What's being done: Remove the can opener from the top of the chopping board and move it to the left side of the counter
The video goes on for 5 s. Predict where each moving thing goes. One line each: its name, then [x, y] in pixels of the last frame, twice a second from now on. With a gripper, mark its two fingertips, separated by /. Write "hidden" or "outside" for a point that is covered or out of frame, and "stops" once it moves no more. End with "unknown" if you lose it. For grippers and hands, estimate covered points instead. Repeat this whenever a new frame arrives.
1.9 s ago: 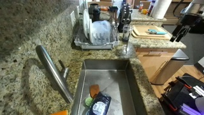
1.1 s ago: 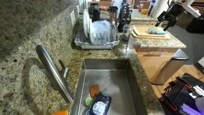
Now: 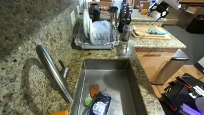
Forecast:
gripper: [156, 21]/[149, 16] [155, 27]/[148, 23] [155, 28]/[148, 24] [158, 25]/[152, 21] [166, 20]/[158, 17] [173, 22]/[165, 19] [167, 31]/[160, 28] [165, 34]/[158, 32] [164, 34]/[157, 32] [164, 31]/[159, 27] [160, 33]/[156, 30]

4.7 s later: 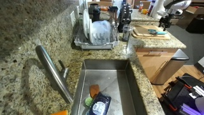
teal-handled can opener: [157, 32] [157, 32] [157, 32] [157, 32] [157, 32] [157, 33] [160, 32] [167, 27] [175, 21] [180, 21] [179, 24]
gripper: [164, 31]/[159, 27] [159, 33]/[155, 30] [158, 34]/[154, 30] [158, 34]/[153, 31] [156, 36]/[152, 33] [155, 35]/[153, 34] [157, 36]/[155, 35] [165, 30]/[161, 30] [177, 22]/[171, 22] [184, 24]/[177, 24] [181, 29]/[174, 30]

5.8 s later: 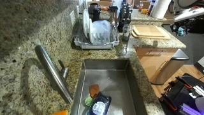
teal-handled can opener: [181, 31] [185, 46] [189, 50] [185, 49] [179, 54] [172, 63] [163, 64] [152, 63] [147, 62] [143, 62] [139, 61]
gripper: [185, 34]/[177, 35] [189, 48]/[182, 51] [197, 49]/[190, 54] [196, 44]/[190, 48] [182, 54]/[178, 60] [179, 59]/[176, 67] [164, 62]/[164, 69] [154, 61]/[155, 67] [148, 61]/[149, 67] [143, 60]/[145, 66] [139, 57]/[140, 62]

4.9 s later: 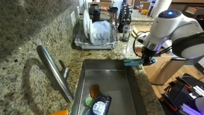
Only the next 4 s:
teal-handled can opener: [140, 62] [136, 60] [133, 57] [130, 56] [127, 57] [123, 54] [125, 51] stops
gripper: [141, 59]/[143, 65] [134, 56]/[136, 60] [134, 58]/[136, 62] [132, 54]/[134, 58] [129, 57]/[129, 61] [125, 54]/[125, 58] [131, 47]/[130, 53] [138, 48]/[137, 54] [146, 43]/[148, 47]

